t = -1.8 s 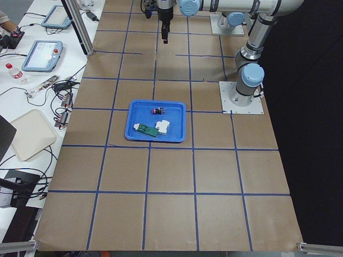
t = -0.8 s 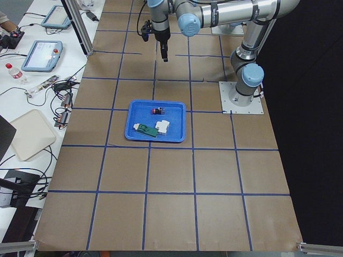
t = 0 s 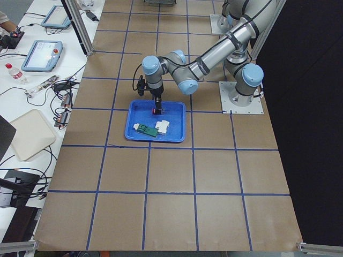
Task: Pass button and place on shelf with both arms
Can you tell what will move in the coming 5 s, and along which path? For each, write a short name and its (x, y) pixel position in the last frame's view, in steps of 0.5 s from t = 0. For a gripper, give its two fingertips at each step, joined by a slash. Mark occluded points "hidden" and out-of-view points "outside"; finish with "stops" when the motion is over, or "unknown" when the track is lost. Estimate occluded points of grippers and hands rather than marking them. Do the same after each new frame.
red and black push button: (158, 111) (158, 111) (156, 109) (153, 102) (151, 77) (151, 55) hidden hidden hidden hidden hidden
robot's left gripper: (161, 108)/(161, 96) (163, 115)/(163, 103) (164, 113)/(163, 108) (157, 108)/(159, 104) (149, 83)/(154, 81) (150, 53)/(155, 52) (156, 28)/(161, 29) (155, 16)/(160, 16) (154, 13)/(158, 14) (155, 11)/(159, 11) (156, 9)/(160, 10)
robot's right gripper: outside outside outside outside (159, 2)/(168, 2) outside/(165, 2) outside/(165, 3) (152, 1)/(165, 3) stops

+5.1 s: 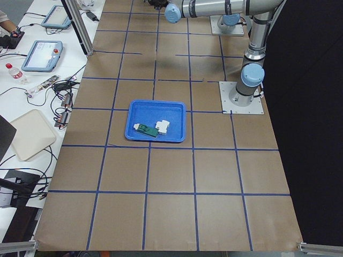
robot's left gripper: (156, 9)/(160, 10) (156, 9)/(161, 9) (157, 9)/(161, 10) (156, 10)/(161, 10) (156, 10)/(161, 10) (154, 9)/(163, 10) (150, 13)/(164, 13) (150, 32)/(164, 29) (154, 44)/(167, 38) (162, 50)/(171, 41) (167, 49)/(169, 39)
robot's right gripper: (150, 0)/(163, 3) (151, 1)/(163, 4) (152, 2)/(162, 4) (155, 4)/(161, 6) (155, 5)/(161, 6) (155, 5)/(160, 5) (152, 2)/(158, 3) outside outside outside outside

